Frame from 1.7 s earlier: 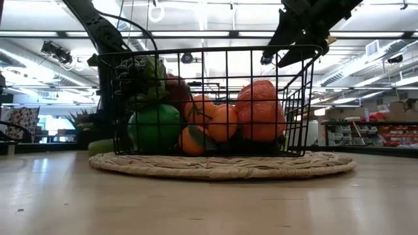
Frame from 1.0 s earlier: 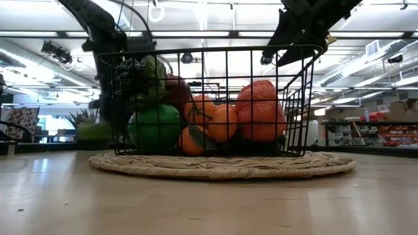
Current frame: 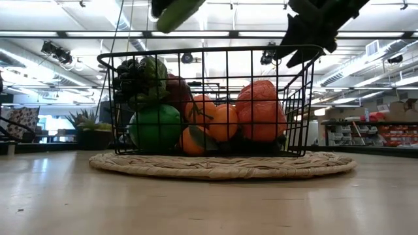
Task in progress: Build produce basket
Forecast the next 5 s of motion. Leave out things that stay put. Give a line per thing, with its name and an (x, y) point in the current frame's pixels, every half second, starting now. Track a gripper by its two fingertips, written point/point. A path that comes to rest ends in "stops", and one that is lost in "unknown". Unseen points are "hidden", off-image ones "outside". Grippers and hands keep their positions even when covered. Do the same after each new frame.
green cucumber: (184, 7) (208, 37) (232, 68) (242, 73) (246, 72) (246, 72) (245, 72) (245, 76) (244, 88) stops
wrinkled red fruit: (261, 112) (261, 112) (261, 112) (261, 112) (262, 112) (262, 112) (263, 112) (266, 114) (275, 121) stops
robot's left gripper: (200, 10)/outside (228, 36)/(232, 30) (238, 28)/(245, 17) (237, 28)/(246, 14) outside (193, 1)/outside (181, 22)/(185, 16) (180, 27)/(184, 21) (166, 26)/(170, 22) (162, 24)/(166, 19) (150, 20)/(152, 11)
robot's right gripper: (275, 59)/(287, 67) (294, 26)/(302, 43) (295, 27)/(304, 41) (293, 30)/(303, 43) (290, 24)/(298, 40) (266, 35)/(267, 52) (268, 48)/(272, 61) (258, 53)/(257, 71) (260, 52)/(261, 71) (249, 51)/(258, 63) (250, 47)/(261, 59)

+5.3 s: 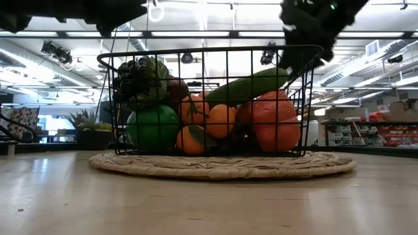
green cucumber: (245, 88) (259, 89) (271, 88) (278, 86) (283, 84) (276, 85) (269, 86) (264, 86) (260, 85) stops
black wire basket: (210, 102) (230, 102) (243, 101) (247, 99) (248, 97) (238, 94) (229, 91) (226, 93) (223, 97) stops
wrinkled red fruit: (275, 121) (288, 121) (300, 121) (308, 121) (313, 121) (305, 120) (298, 120) (293, 119) (289, 118) stops
robot's left gripper: (148, 10)/outside (152, 10)/(149, 0) (152, 10)/(150, 1) (152, 11)/(150, 1) (152, 8)/outside (152, 6)/outside (152, 5)/outside (152, 5)/outside (151, 3)/outside stops
robot's right gripper: (274, 75)/(286, 81) (309, 72)/(321, 80) (321, 74)/(338, 80) (315, 88)/(339, 97) (317, 106)/(324, 108) (285, 93)/(287, 94) (277, 93)/(278, 94) (278, 93)/(279, 94) (286, 92)/(286, 92) (291, 86)/(293, 87) (290, 84)/(299, 88)

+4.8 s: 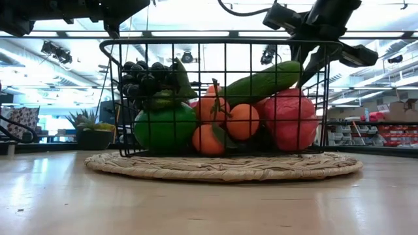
robot's right gripper: (291, 85)/(297, 88) (291, 75)/(302, 82) (344, 63)/(350, 70) outside outside outside outside outside outside outside (352, 25)/(356, 30)

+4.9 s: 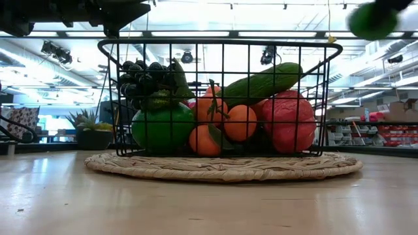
round green lime: (372, 21) (314, 46) (257, 72) (222, 87) hidden hidden hidden hidden hidden hidden hidden
robot's left gripper: (151, 7)/outside (151, 5)/outside (151, 4)/outside (151, 7)/outside (159, 23)/(159, 14) (165, 26)/(166, 18) (163, 25)/(166, 19) (152, 57)/(156, 55) (152, 64)/(155, 63) (154, 70)/(158, 69) (155, 68)/(159, 67)
robot's right gripper: (374, 32)/(378, 36) (284, 21)/(289, 28) (238, 34)/(244, 44) (234, 56)/(244, 67) (232, 63)/(243, 70) (261, 94)/(272, 96) (270, 123)/(279, 125) (268, 136)/(277, 138) (268, 139)/(277, 139) (269, 113)/(276, 114) (270, 91)/(273, 92)

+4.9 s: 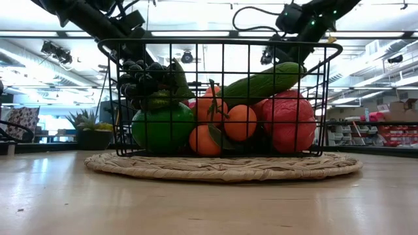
light green pear: hidden hidden hidden hidden hidden (268, 46) (263, 53) (271, 70) (278, 79) stops
robot's left gripper: (155, 69)/(158, 68) (154, 64)/(158, 65) (154, 64)/(158, 65) (154, 64)/(158, 65) (154, 64)/(158, 65) (154, 64)/(158, 65) (154, 65)/(158, 65) (148, 74)/(153, 73) stops
robot's right gripper: (270, 87)/(273, 88) (270, 131)/(278, 130) (266, 142)/(274, 141) (271, 138)/(277, 138) (266, 103)/(273, 104) (261, 34)/(263, 46) (254, 25)/(256, 42) (246, 49)/(253, 69) (249, 62)/(260, 65) (250, 91)/(260, 94) (247, 121)/(257, 127)

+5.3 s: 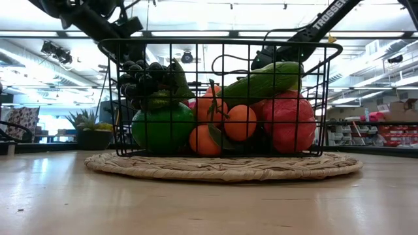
yellow mango: hidden hidden hidden hidden hidden hidden hidden hidden (245, 62) (247, 63) (249, 80)
robot's left gripper: (147, 70)/(152, 71) (150, 49)/(155, 49) (152, 38)/(158, 38) (152, 40)/(158, 40) (151, 30)/(157, 31) (149, 35)/(154, 36) (149, 40)/(154, 41) (149, 42)/(154, 43) (149, 44)/(154, 44) (149, 48)/(154, 49) (148, 55)/(153, 55)
robot's right gripper: (243, 121)/(254, 128) (244, 125)/(259, 131) (244, 131)/(259, 137) (248, 136)/(264, 141) (246, 133)/(262, 142) (244, 141)/(262, 149) (246, 141)/(259, 145) (243, 124)/(253, 129) (236, 61)/(240, 72) (238, 56)/(239, 70) (245, 58)/(246, 77)

